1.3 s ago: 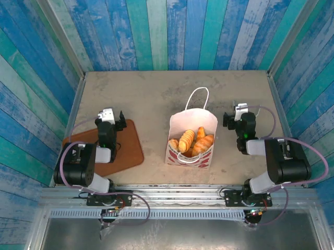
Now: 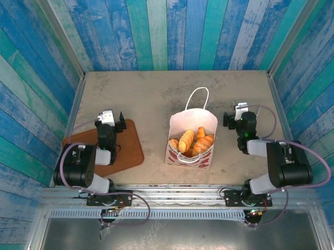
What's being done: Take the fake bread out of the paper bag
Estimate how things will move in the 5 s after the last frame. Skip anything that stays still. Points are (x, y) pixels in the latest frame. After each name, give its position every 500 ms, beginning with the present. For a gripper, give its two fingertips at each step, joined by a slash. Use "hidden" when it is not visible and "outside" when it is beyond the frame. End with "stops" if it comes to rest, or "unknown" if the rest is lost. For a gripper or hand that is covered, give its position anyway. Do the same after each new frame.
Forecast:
red and white paper bag: (191, 137) (191, 137) (191, 137) (191, 137) (191, 137) (191, 137) (191, 137) (191, 136) (189, 123) (183, 108) (171, 98)
long orange bread loaf: (200, 137) (200, 137) (200, 137) (200, 137) (200, 137) (200, 137) (200, 137) (200, 135) (195, 121) (186, 104) (175, 93)
croissant: (202, 145) (202, 145) (202, 145) (202, 145) (202, 145) (202, 145) (202, 145) (202, 142) (200, 125) (193, 106) (181, 95)
ridged yellow bread roll: (186, 141) (186, 141) (186, 141) (186, 141) (186, 141) (186, 141) (186, 141) (186, 139) (184, 126) (178, 109) (167, 97)
robot's left gripper: (103, 115)/(120, 113) (110, 96)/(126, 96) (168, 88)/(177, 96) (194, 92)/(202, 99) (200, 86)/(201, 87) (192, 74)/(194, 75) (196, 86)/(202, 91) (200, 90)/(200, 90) (187, 73)/(187, 73) (161, 58)/(161, 58) (130, 49)/(130, 49)
robot's right gripper: (226, 113)/(244, 111) (225, 95)/(244, 94) (220, 105)/(233, 102) (219, 109)/(230, 107) (219, 111)/(230, 110) (220, 111)/(232, 110) (220, 111)/(233, 110) (221, 110)/(233, 110) (221, 111)/(233, 111) (219, 110)/(231, 111) (198, 122)/(207, 120)

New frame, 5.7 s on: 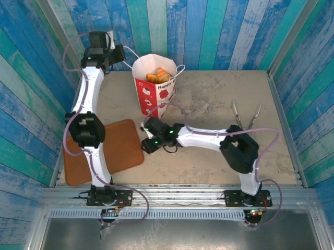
red and white paper bag: (154, 85) (153, 85) (151, 85) (145, 84) (139, 86) (133, 86) (130, 86) stops
brown tray: (102, 152) (108, 154) (114, 156) (150, 155) (183, 141) (187, 133) (189, 127) (189, 121) (189, 116) (189, 114) (189, 112)
long orange bread loaf: (158, 78) (157, 78) (156, 78) (149, 77) (140, 79) (133, 79) (130, 79) stops
croissant: (164, 79) (162, 78) (160, 78) (154, 78) (146, 78) (139, 78) (136, 78) stops
ridged yellow bread roll: (152, 80) (150, 79) (148, 79) (141, 79) (133, 82) (126, 82) (124, 82) stops
robot's left gripper: (123, 52)/(123, 52) (125, 52)/(125, 52) (123, 50)/(123, 50) (119, 49)/(119, 49) (111, 55)/(111, 55) (98, 59)/(98, 59) (101, 59)/(101, 59) (102, 66)/(110, 63) (97, 68)/(111, 62) (94, 72)/(109, 66) (84, 79)/(101, 72)
robot's right gripper: (143, 148)/(151, 143) (135, 144)/(141, 141) (151, 146)/(152, 145) (188, 149)/(189, 148) (219, 139)/(220, 139) (223, 127)/(224, 127) (224, 121)/(225, 121) (222, 114)/(223, 114) (223, 114)/(224, 115) stops

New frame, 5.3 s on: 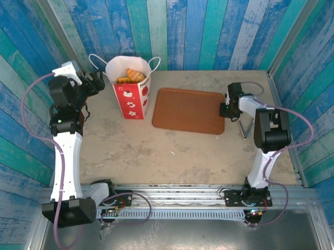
red and white paper bag: (130, 86) (130, 86) (130, 86) (130, 86) (130, 86) (130, 86) (130, 86) (130, 86) (128, 85) (112, 92) (118, 95)
long orange bread loaf: (130, 79) (130, 79) (130, 79) (130, 79) (130, 79) (130, 79) (130, 79) (130, 78) (130, 78) (114, 84) (116, 86)
croissant: (136, 78) (136, 78) (136, 78) (136, 78) (136, 78) (136, 78) (136, 78) (136, 78) (136, 78) (120, 85) (123, 90)
ridged yellow bread roll: (124, 82) (124, 82) (124, 82) (124, 82) (124, 82) (124, 82) (124, 82) (123, 81) (123, 80) (105, 86) (109, 89)
robot's left gripper: (82, 77)/(100, 70) (83, 78)/(101, 72) (83, 79)/(101, 73) (86, 80)/(103, 73) (87, 80)/(104, 73) (86, 74)/(96, 64) (95, 66)/(100, 59) (98, 60)/(100, 56) (96, 52)/(96, 52) (82, 52)/(82, 52) (98, 59)/(98, 59)
robot's right gripper: (223, 115)/(225, 115) (224, 114)/(225, 114) (225, 112)/(226, 112) (224, 111)/(224, 111) (221, 110)/(226, 111) (190, 77)/(197, 78) (152, 64)/(159, 66) (149, 63)/(154, 65) (152, 64)/(152, 64) (140, 76)/(140, 76) (153, 95)/(153, 95)

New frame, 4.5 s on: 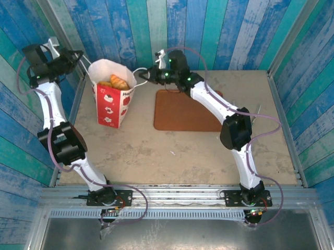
red and white paper bag: (112, 92) (118, 95) (125, 99) (132, 102) (126, 102) (126, 103) (125, 104) (124, 105) (123, 106) (124, 106) (126, 107)
long orange bread loaf: (114, 84) (116, 86) (124, 88) (133, 90) (128, 91) hidden hidden hidden (139, 106) (139, 106) (138, 110)
croissant: (120, 85) (123, 90) (130, 92) (137, 94) (131, 95) hidden hidden hidden hidden hidden (137, 99)
robot's left gripper: (82, 52)/(82, 52) (97, 59)/(97, 59) (114, 71)/(114, 71) (123, 78)/(123, 78) (117, 83)/(117, 83) (123, 86)/(123, 86) (120, 86)/(120, 86) (117, 88)/(117, 88) (130, 91)/(130, 91) (138, 93)/(138, 93) (140, 95)/(140, 95)
robot's right gripper: (140, 75)/(140, 75) (152, 95)/(152, 95) (164, 99)/(164, 99) (167, 104)/(167, 104) (162, 107)/(162, 107) (160, 107)/(160, 107) (160, 110)/(160, 110) (158, 109)/(158, 109) (161, 110)/(163, 111) (181, 104)/(186, 105) (227, 108)/(244, 112)

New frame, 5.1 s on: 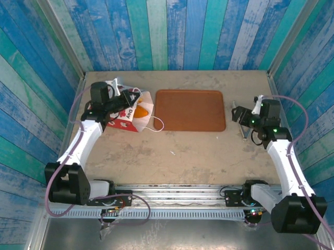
robot's left gripper: (139, 95)/(139, 95) (140, 91)/(140, 91) (145, 83)/(145, 83) (145, 94)/(146, 93) (139, 96)/(150, 92) (131, 93)/(144, 92) (125, 92)/(140, 92) (122, 98)/(137, 98) (120, 100)/(135, 99) stops
robot's right gripper: (233, 110)/(250, 116) (236, 120)/(253, 128) (236, 123)/(253, 130) (236, 125)/(254, 131) (237, 131)/(256, 136) (236, 126)/(254, 129) (236, 127)/(253, 129) (236, 125)/(252, 127) (237, 125)/(251, 127) (236, 124)/(250, 126) (238, 120)/(247, 121)

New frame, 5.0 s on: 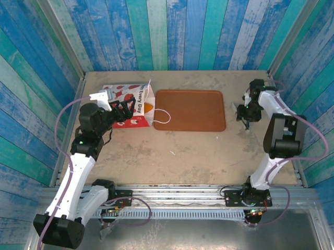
metal tongs with white tips: (243, 115) (236, 100) (193, 105) (170, 110) (164, 111) (167, 112) (180, 114) (211, 115) (210, 116) (205, 124) (205, 125)
long orange bread loaf: (142, 107) (142, 107) (142, 107) (142, 107) (142, 107) (146, 107) (159, 107) (196, 103) (199, 104) (193, 107) (193, 107)
robot's left gripper: (120, 101)/(135, 100) (122, 102)/(136, 100) (124, 97)/(139, 94) (125, 101)/(139, 98) (125, 101)/(139, 98) (123, 101)/(138, 98) (121, 101)/(136, 97) (120, 104)/(135, 100) (127, 110)/(141, 105) (136, 94)/(151, 91) (150, 89)/(162, 88)
robot's right gripper: (237, 120)/(247, 121) (235, 105)/(245, 107) (191, 109)/(199, 108) (169, 118)/(176, 116) (163, 115)/(169, 113) (167, 117)/(170, 116) (178, 119)/(181, 118) (211, 119)/(216, 117) (213, 123)/(218, 119) (208, 131)/(214, 126) (205, 132)/(212, 126)

